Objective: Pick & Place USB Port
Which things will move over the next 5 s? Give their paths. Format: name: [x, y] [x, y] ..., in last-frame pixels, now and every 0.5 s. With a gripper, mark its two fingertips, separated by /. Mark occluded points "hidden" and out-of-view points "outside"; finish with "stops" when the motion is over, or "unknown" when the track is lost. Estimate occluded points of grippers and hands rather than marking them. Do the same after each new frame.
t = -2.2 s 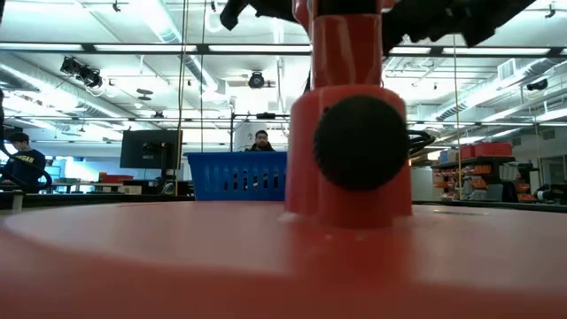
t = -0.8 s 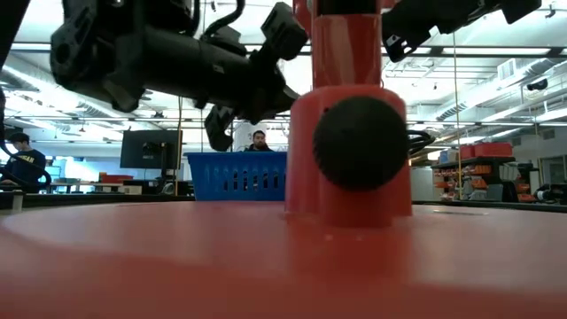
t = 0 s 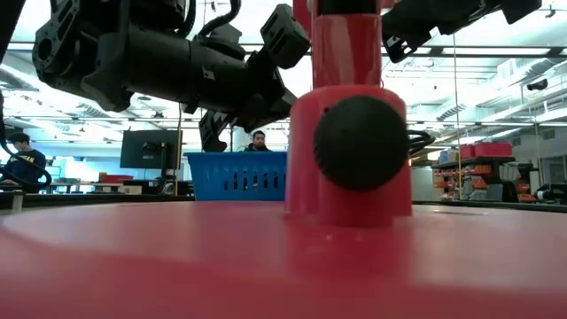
robot's left gripper: [299, 107]/[301, 105] [283, 108]/[294, 98] [217, 12]/[226, 3] outside outside outside [65, 31]/[65, 26] outside outside outside outside
robot's right gripper: [399, 11]/[385, 24] [400, 14]/[386, 26] [403, 21]/[389, 32] [405, 25]/[391, 37] [394, 18]/[381, 29] [382, 21]/[372, 31] [387, 26]/[376, 36] [391, 35]/[380, 44] [395, 41]/[383, 50] [397, 44]/[385, 53] [401, 45]/[388, 54]

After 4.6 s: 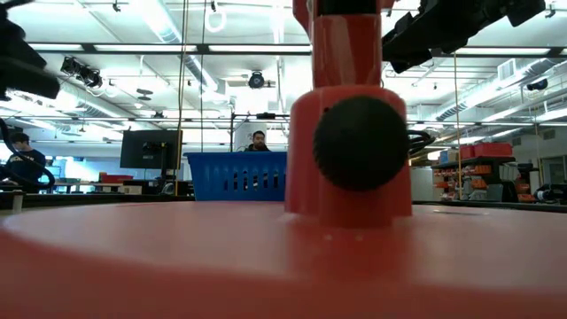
bundled green USB cable: hidden hidden hidden hidden [181, 64] [237, 90] [268, 86] [282, 84] hidden hidden [276, 136]
robot's left gripper: outside outside outside outside [175, 80]/[176, 79] [237, 103]/[238, 102] [291, 90]/[292, 89] [293, 93]/[294, 92] [284, 135]/[284, 134] [297, 129]/[297, 127] [296, 135]/[299, 131]
robot's right gripper: [398, 46]/[386, 55] [403, 44]/[390, 52] [403, 42]/[390, 50] [402, 41]/[389, 49] [386, 8]/[374, 19] outside/[376, 9] [390, 3]/[378, 14] [393, 11]/[381, 21] stops

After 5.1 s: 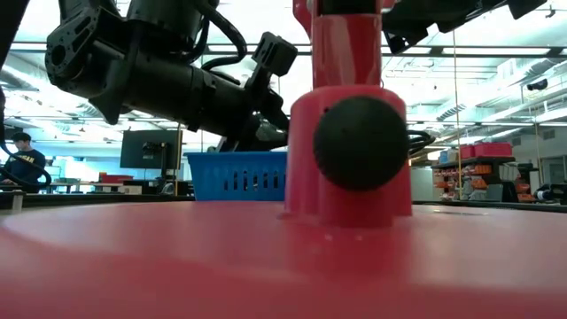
bundled green USB cable: [276, 136] [278, 141] [277, 144] [274, 149] [272, 152] stops
bundled green USB cable: hidden hidden hidden hidden hidden hidden hidden hidden hidden [403, 146] [335, 71]
robot's left gripper: [296, 137]/[299, 131] [299, 151]/[308, 137] [305, 155]/[319, 132] [323, 120]/[335, 91] [331, 87]/[342, 56] [274, 62]/[282, 36] [216, 75]/[220, 52] [213, 82]/[217, 60] [213, 83]/[218, 61] [211, 85]/[217, 64] [211, 88]/[217, 68]
robot's right gripper: [394, 12]/[381, 22] [394, 13]/[382, 23] [396, 16]/[383, 26] [397, 24]/[384, 34] [376, 80]/[373, 83] [406, 155]/[409, 152] [424, 183]/[433, 182] [453, 206]/[464, 203] [466, 221]/[469, 220] [396, 159]/[396, 159] [351, 75]/[351, 76]

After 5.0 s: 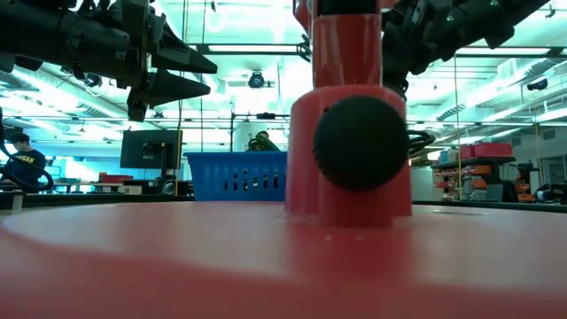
bundled green USB cable: [335, 71] [306, 90] [299, 111] [293, 127] [284, 152] [282, 157] stops
robot's left gripper: [211, 88]/[217, 68] [210, 88]/[217, 69] [210, 91]/[216, 72] [210, 91]/[216, 72] [210, 91]/[216, 72] [210, 91]/[216, 72] [210, 91]/[216, 72] [211, 91]/[216, 70] [211, 90]/[217, 69] [208, 80]/[210, 52] [204, 79]/[208, 53]
robot's right gripper: [351, 75]/[351, 76] [326, 103]/[325, 103] [320, 123]/[320, 123] [318, 143]/[318, 143] [315, 144]/[315, 147] [305, 118]/[305, 128] [396, 52]/[377, 79] outside outside outside outside

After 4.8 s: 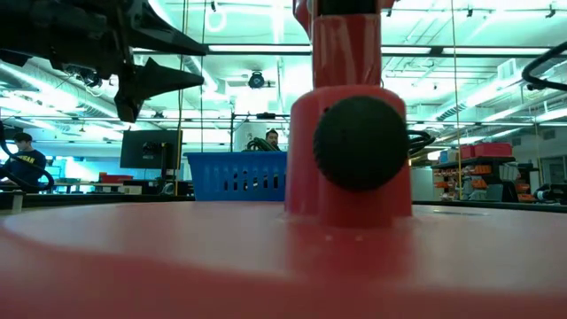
bundled green USB cable: hidden hidden hidden [427, 57] [351, 68] [315, 91] [306, 115] [305, 124] [305, 123] [292, 136] [277, 149]
robot's left gripper: [205, 78]/[207, 51] [204, 79]/[208, 53] [204, 81]/[208, 56] [204, 82]/[208, 57] [204, 81]/[207, 58] [204, 83]/[207, 60] [204, 85]/[208, 63] stops
robot's right gripper: outside outside outside [462, 86]/[462, 86] [332, 63]/[332, 63] [313, 110]/[313, 110] [310, 140]/[310, 141] [304, 140]/[304, 140] [308, 143]/[308, 143] [303, 137]/[303, 138] [299, 128]/[299, 135]

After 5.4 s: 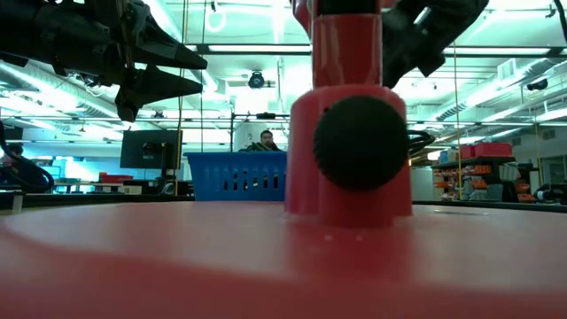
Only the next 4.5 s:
bundled red USB cable: hidden hidden hidden hidden hidden hidden hidden hidden [467, 43] [347, 47]
robot's right gripper: [308, 107]/[304, 120] outside/[445, 38] outside outside outside outside/[551, 230] outside/[555, 245] outside [524, 78]/[523, 78] [334, 33]/[334, 33]

